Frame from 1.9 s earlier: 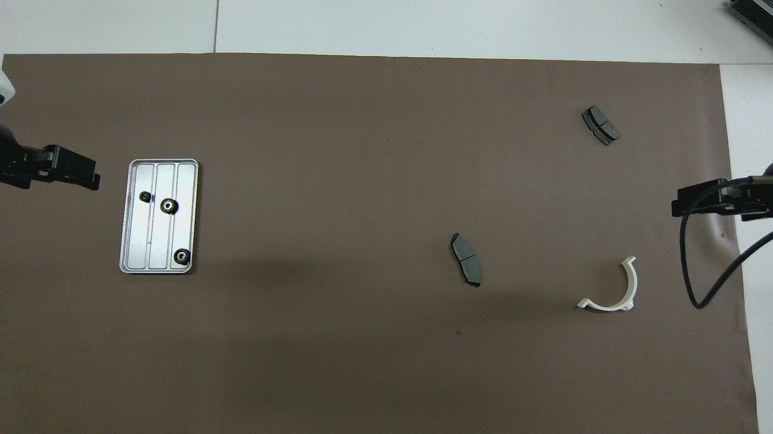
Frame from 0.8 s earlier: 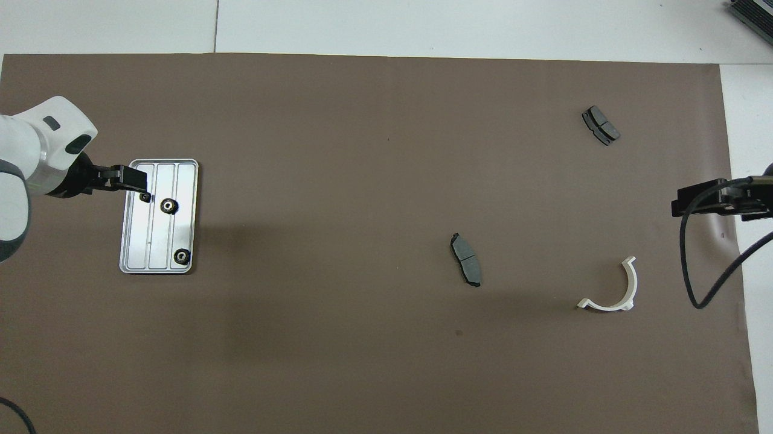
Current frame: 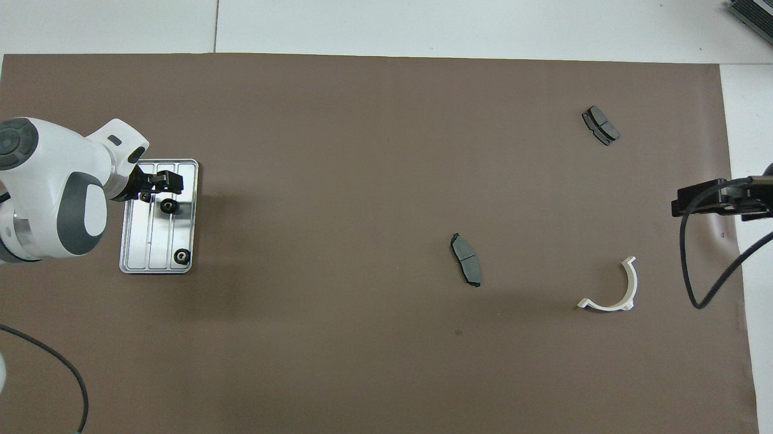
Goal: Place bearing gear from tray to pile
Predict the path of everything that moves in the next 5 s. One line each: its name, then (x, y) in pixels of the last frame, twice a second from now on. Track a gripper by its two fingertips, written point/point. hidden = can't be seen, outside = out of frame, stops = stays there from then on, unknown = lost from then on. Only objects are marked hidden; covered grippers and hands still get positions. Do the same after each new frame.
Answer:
black bearing gear with silver centre: (169, 206) (169, 206) (169, 206) (169, 205) (160, 184) (220, 170) hidden hidden (390, 237) stops
robot's left gripper: (176, 187)/(136, 192) (175, 194)/(145, 200) (177, 200)/(152, 207) (176, 202)/(159, 207) (170, 193)/(155, 198) (217, 169)/(200, 171) (347, 199)/(330, 200) (399, 232)/(383, 231) (405, 220)/(362, 221) (261, 161)/(217, 175) (181, 178)/(137, 186)
robot's right gripper: (744, 212)/(678, 208) (744, 212)/(678, 208) (744, 212)/(678, 208) (744, 212)/(678, 208) (744, 212)/(678, 208) (744, 212)/(678, 208) (744, 212)/(678, 208) (744, 212)/(678, 208) (736, 207)/(670, 205) (608, 196)/(547, 194) (477, 203)/(427, 198)

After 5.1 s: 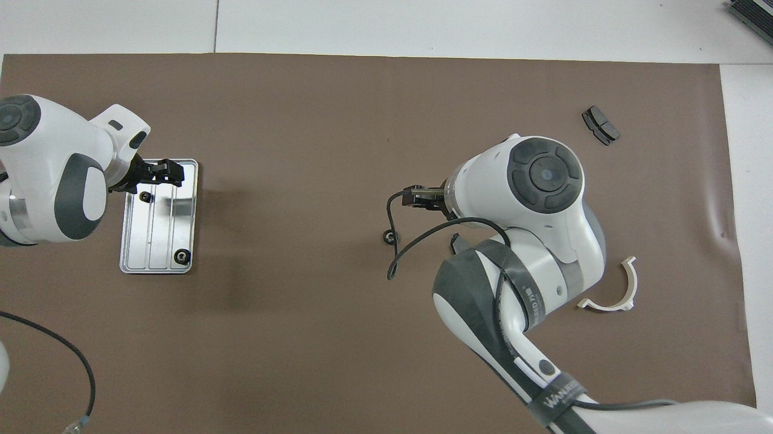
robot's left gripper: (176, 180)/(134, 187) (160, 195)/(128, 200) (158, 197)/(136, 201) (155, 197)/(141, 200) (152, 197)/(142, 199) (150, 179)/(140, 180) (209, 174)/(199, 176) (217, 173)/(207, 175) (287, 181)/(276, 183) (363, 210)/(353, 209) (402, 222)/(375, 220)
robot's right gripper: (467, 206)/(419, 201) (431, 221)/(387, 220) (415, 234)/(375, 235) (407, 234)/(382, 234) (406, 236)/(383, 237) (401, 240)/(379, 240) (400, 240)/(381, 240) (403, 231)/(387, 232) (480, 188)/(463, 187) (575, 173)/(558, 174) (604, 183)/(588, 185)

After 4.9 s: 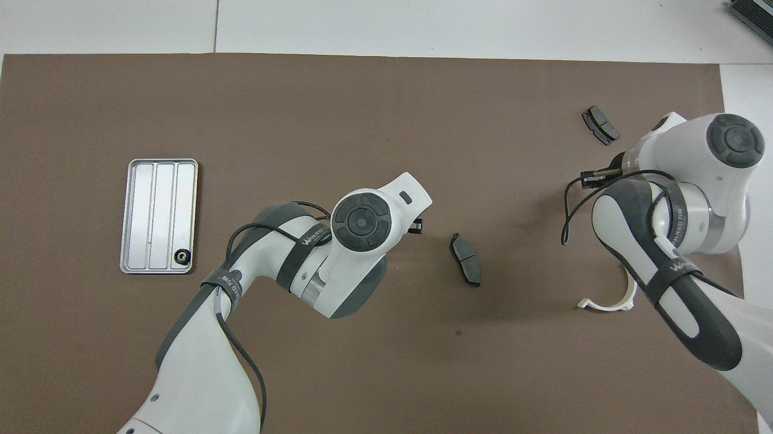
robot's left gripper: (399, 222)/(376, 221) (344, 176)/(301, 182) (214, 169)/(168, 174) (193, 214)/(148, 213) (175, 235)/(134, 237) (172, 222)/(136, 239) (195, 231)/(169, 251) (196, 239)/(175, 259) (186, 239)/(169, 259) stops
robot's right gripper: (603, 181)/(588, 182) (602, 195)/(587, 197) (614, 186)/(579, 190) (582, 163)/(536, 163) (480, 182)/(433, 179) (420, 210)/(378, 207) (401, 216)/(373, 214) (398, 219)/(378, 218) (394, 218)/(384, 217) (413, 197)/(402, 196) (513, 157)/(502, 156)

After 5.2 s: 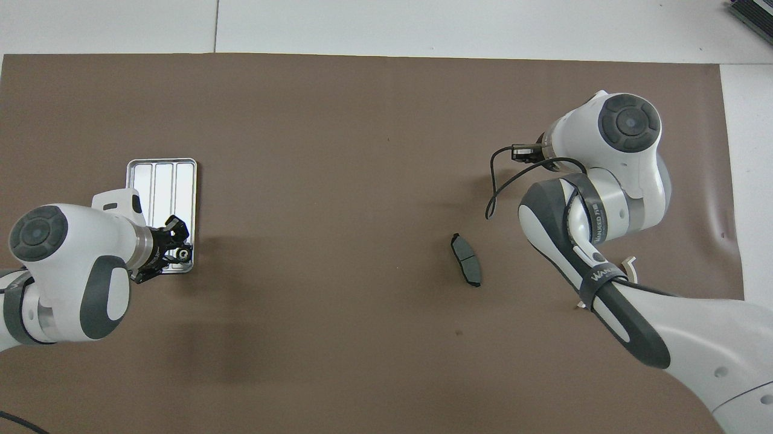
black bearing gear with silver centre: (182, 254) (179, 235) (238, 197) hidden hidden (386, 231) (386, 231) hidden hidden hidden hidden
robot's left gripper: (184, 243)/(174, 256) (180, 226)/(170, 239) (239, 187)/(228, 198) (348, 209)/(333, 216) (392, 226)/(376, 229) (383, 197)/(344, 204) (222, 155)/(176, 159) (120, 164)/(61, 167) (114, 167)/(52, 169) (113, 167)/(51, 169) (101, 168)/(38, 169)
robot's right gripper: (540, 157)/(529, 157) (544, 162)/(534, 162) (553, 161)/(536, 161) (582, 147)/(537, 147) (560, 151)/(514, 151) (515, 167)/(469, 167) (458, 195)/(412, 194) (411, 223)/(369, 222) (410, 229)/(369, 229) (406, 231)/(374, 231) (397, 228)/(382, 228)

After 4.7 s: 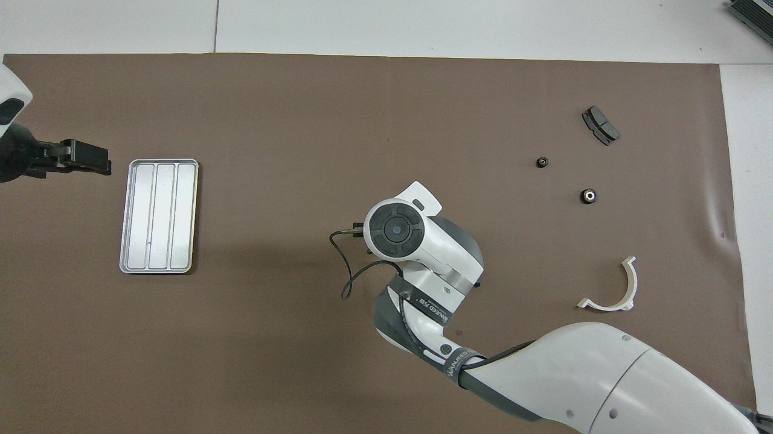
robot's left gripper: (105, 166)/(42, 169) (102, 170)/(40, 170) (111, 182)/(50, 181) (113, 183)/(53, 184) (117, 182)/(57, 183) stops
robot's right gripper: (401, 230)/(379, 230) (398, 221)/(383, 221) (474, 183)/(456, 183) (569, 194)/(552, 196) (571, 221)/(556, 223) (576, 225)/(547, 227) (622, 184)/(574, 186) (715, 177)/(656, 173) outside/(708, 188) (768, 204)/(701, 197) (769, 204)/(701, 197)

